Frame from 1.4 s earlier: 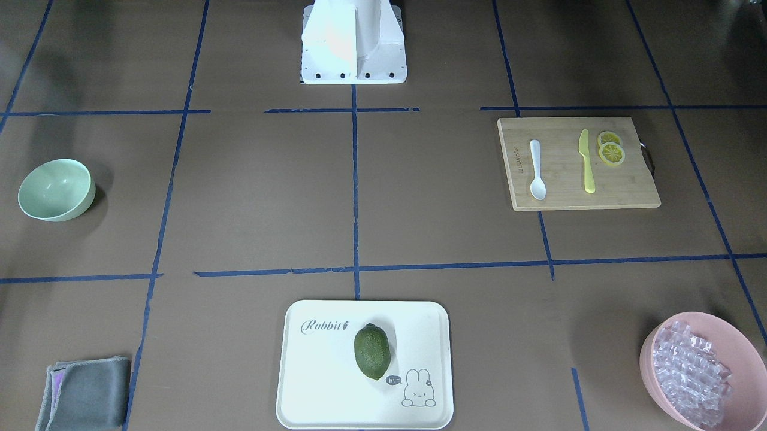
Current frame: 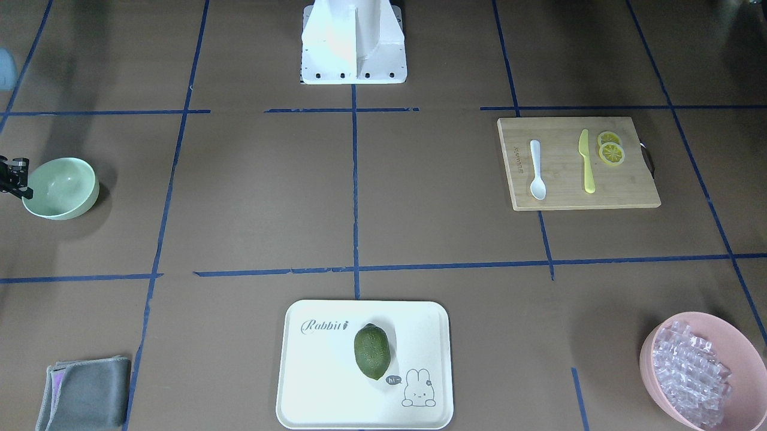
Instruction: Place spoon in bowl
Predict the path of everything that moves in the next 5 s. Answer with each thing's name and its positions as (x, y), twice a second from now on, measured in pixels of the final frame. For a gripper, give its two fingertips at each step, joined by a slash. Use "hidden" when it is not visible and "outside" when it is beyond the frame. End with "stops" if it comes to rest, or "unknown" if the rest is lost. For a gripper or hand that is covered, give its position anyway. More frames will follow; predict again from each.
mint green bowl: (61, 189) (103, 194) (188, 195) (277, 191) (361, 187) stops
robot's left gripper: outside outside outside outside outside outside outside/(758, 151) outside/(755, 163) outside/(757, 171) (764, 191)/(716, 177) (643, 193)/(601, 185)
robot's right gripper: (33, 192)/(28, 194) (60, 195)/(58, 195) (193, 192)/(191, 192) (303, 177)/(301, 177) (331, 174)/(328, 173) (344, 173)/(321, 170) (305, 187)/(260, 184) (153, 186)/(98, 194) outside outside outside

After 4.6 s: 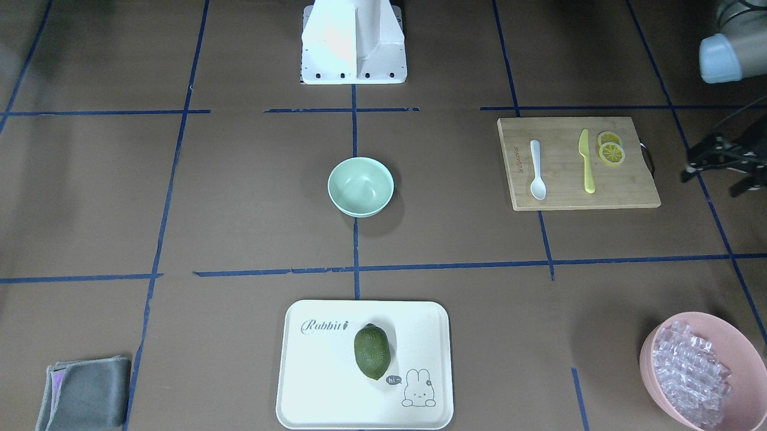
white plastic spoon: (537, 172) (537, 172) (537, 172) (537, 172) (537, 172) (537, 172) (522, 171) (506, 171) (466, 170) (390, 171) (368, 174)
robot's left gripper: (730, 192)/(685, 178) (615, 193)/(574, 187) (564, 182)/(526, 178) (560, 175)/(522, 171) (555, 171)/(520, 166) (546, 172)/(525, 169) (538, 171)/(532, 170) (530, 168)/(524, 167) (460, 164)/(453, 161) (385, 166)/(379, 163) (368, 174)/(358, 170)

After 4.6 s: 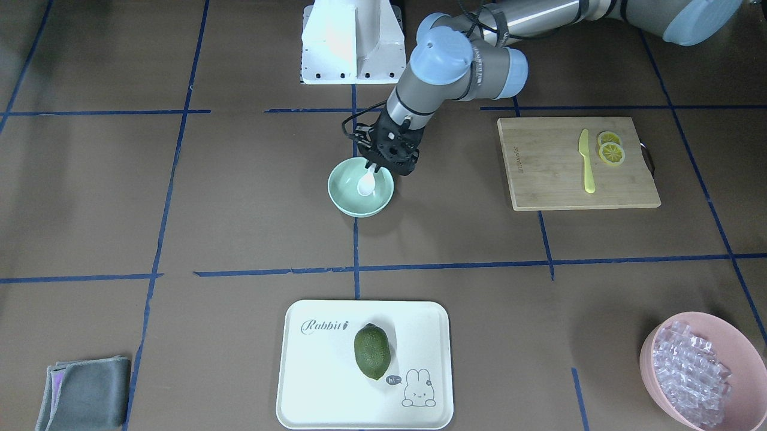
robot's left gripper: (374, 169)/(368, 167) (372, 175)/(355, 168) (403, 183)/(364, 170) (474, 196)/(434, 182) (593, 201)/(550, 187) (751, 189)/(706, 175) outside outside stops

